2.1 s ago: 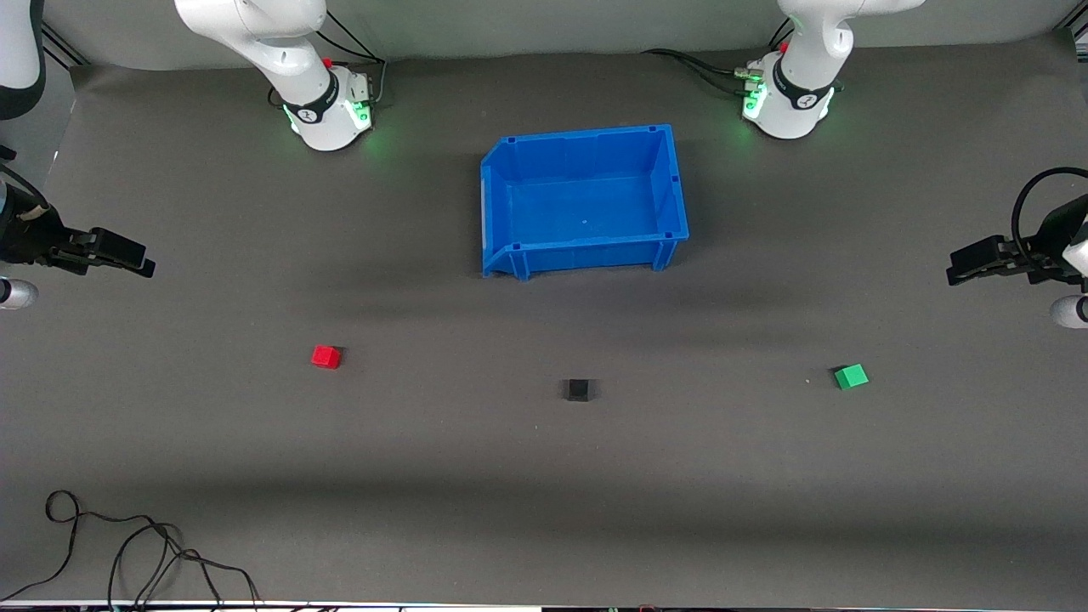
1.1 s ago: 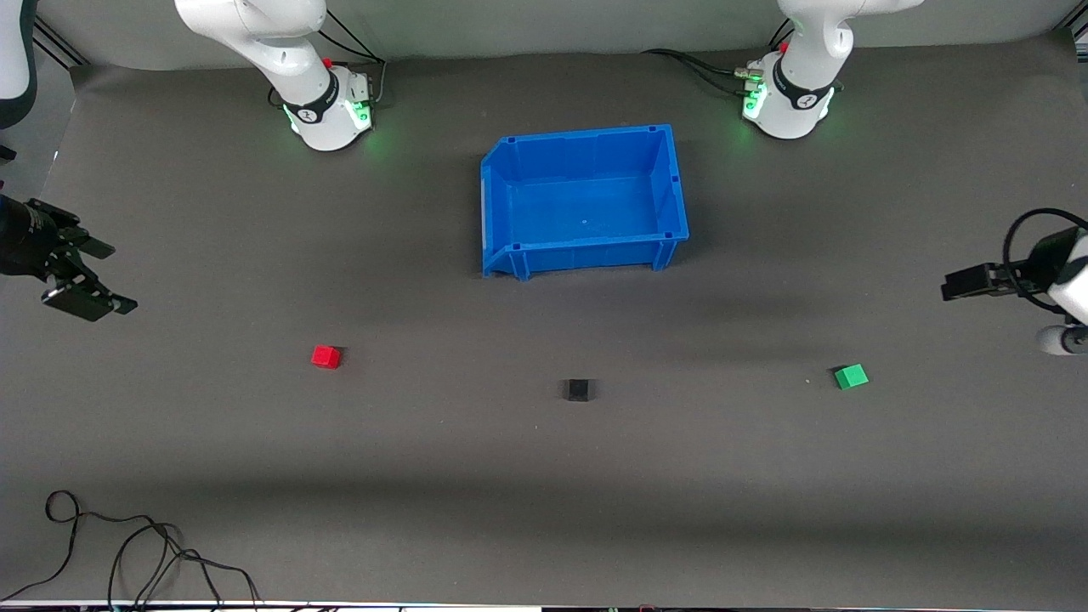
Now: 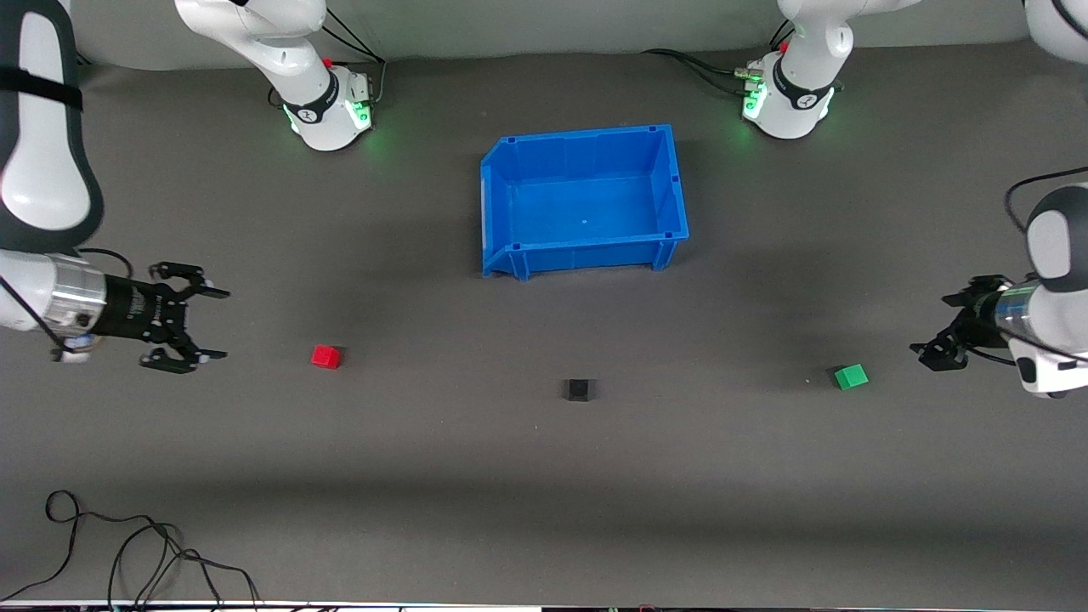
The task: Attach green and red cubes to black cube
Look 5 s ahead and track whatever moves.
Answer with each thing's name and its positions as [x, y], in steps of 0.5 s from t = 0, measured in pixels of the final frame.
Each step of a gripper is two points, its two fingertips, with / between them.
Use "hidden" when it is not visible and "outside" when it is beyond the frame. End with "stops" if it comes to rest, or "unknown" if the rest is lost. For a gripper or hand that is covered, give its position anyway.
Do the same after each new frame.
red cube: [325, 357] [325, 357] [325, 357] [325, 357] [324, 358] [323, 358] [338, 364] [390, 383] [442, 402] [488, 414] [518, 401]
green cube: [852, 376] [852, 376] [852, 376] [852, 376] [854, 382] [857, 388] [840, 392] [775, 391] [711, 390] [656, 390] [636, 392]
robot's left gripper: [917, 348]/[947, 303] [903, 386]/[893, 339] [884, 393]/[864, 350] [868, 397]/[850, 358] [859, 399]/[848, 373] [858, 397]/[850, 378] [860, 404]/[852, 385] [814, 405]/[810, 384] [736, 409]/[736, 389] [652, 399]/[653, 380] [636, 411]/[635, 392]
robot's right gripper: [225, 298]/[221, 353] [270, 319]/[262, 367] [307, 338]/[298, 382] [321, 338]/[313, 381] [326, 337]/[319, 379] [330, 344]/[326, 373] [328, 354]/[326, 373] [358, 376]/[355, 396] [431, 400]/[429, 421] [499, 408]/[495, 427] [521, 398]/[518, 417]

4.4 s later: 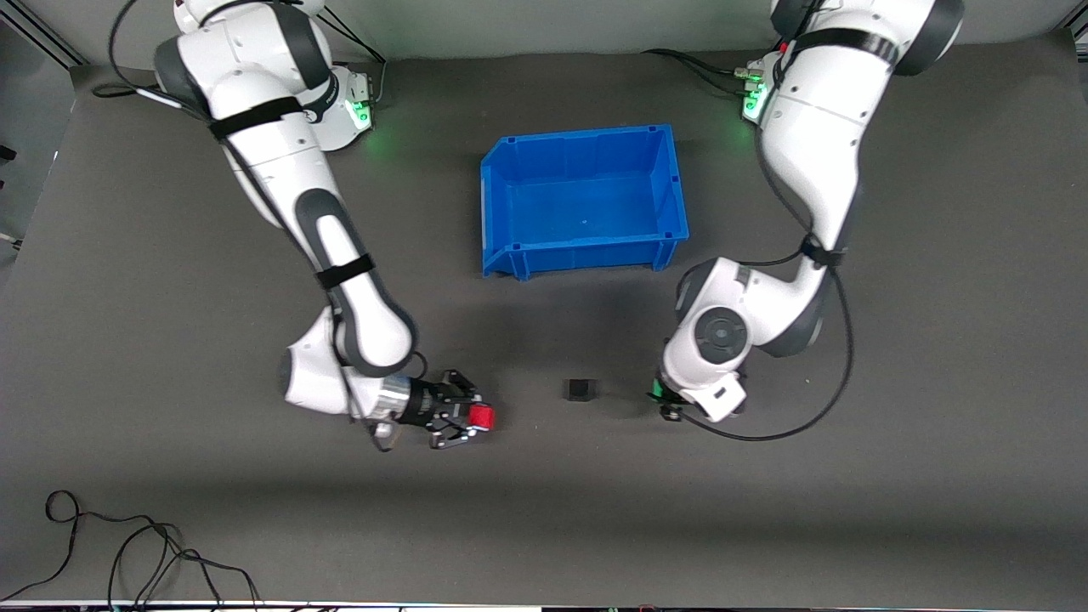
red cube: [481, 417] [511, 404] [540, 391] [549, 386] stops
green cube: [661, 389] [641, 391] [622, 393] [603, 390] [599, 386] stops
robot's left gripper: [661, 401]/[662, 382] [644, 410]/[643, 391] [623, 406]/[622, 387] [601, 402]/[601, 383] [597, 399]/[597, 380] [595, 398]/[595, 379] [593, 397]/[594, 377] [595, 414]/[595, 370] [657, 417]/[661, 366] [773, 401]/[795, 351] [773, 401]/[795, 351]
robot's right gripper: [487, 408]/[484, 428] [515, 401]/[512, 420] [546, 384]/[543, 403] [554, 379]/[552, 398] [559, 377]/[556, 395] [562, 374]/[560, 393] [564, 366]/[560, 400] [563, 366]/[558, 411] [515, 382]/[510, 431] [409, 372]/[412, 424] [290, 336]/[300, 390]

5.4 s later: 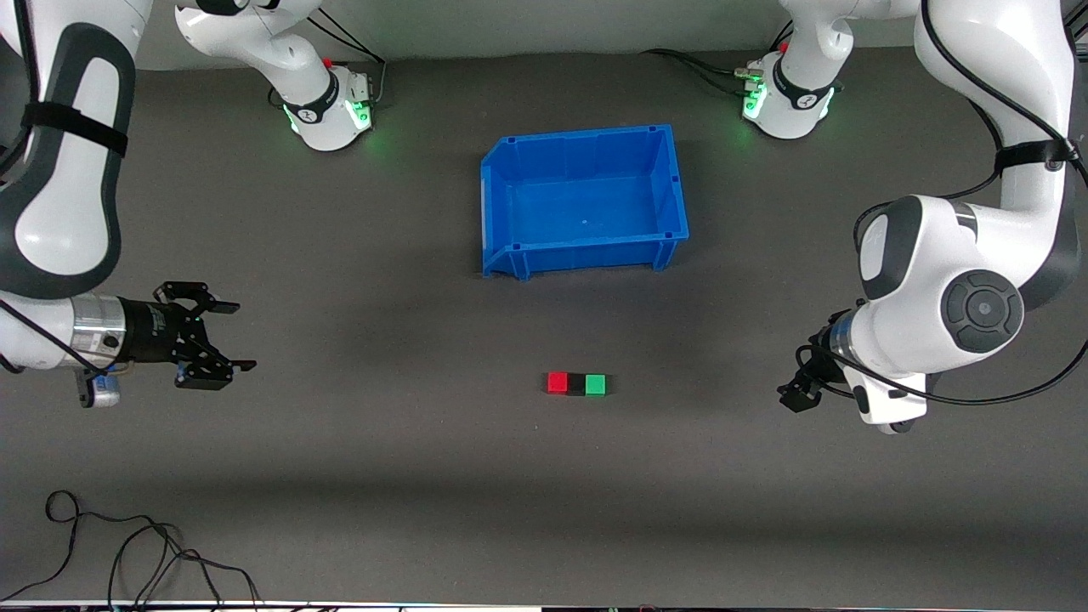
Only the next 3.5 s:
robot's left gripper: [779, 395]/[805, 347] [785, 390]/[816, 344] [786, 389]/[816, 344] [795, 379]/[834, 340] [795, 378]/[835, 340] [857, 337]/[912, 311] [899, 294]/[965, 280] [965, 238]/[1043, 225]
robot's right gripper: [239, 311]/[253, 364] [200, 295]/[220, 345] [156, 280]/[189, 318] [90, 280]/[139, 300] [74, 284]/[133, 288] [72, 284]/[133, 284] [71, 281]/[133, 280] [73, 275]/[135, 274]

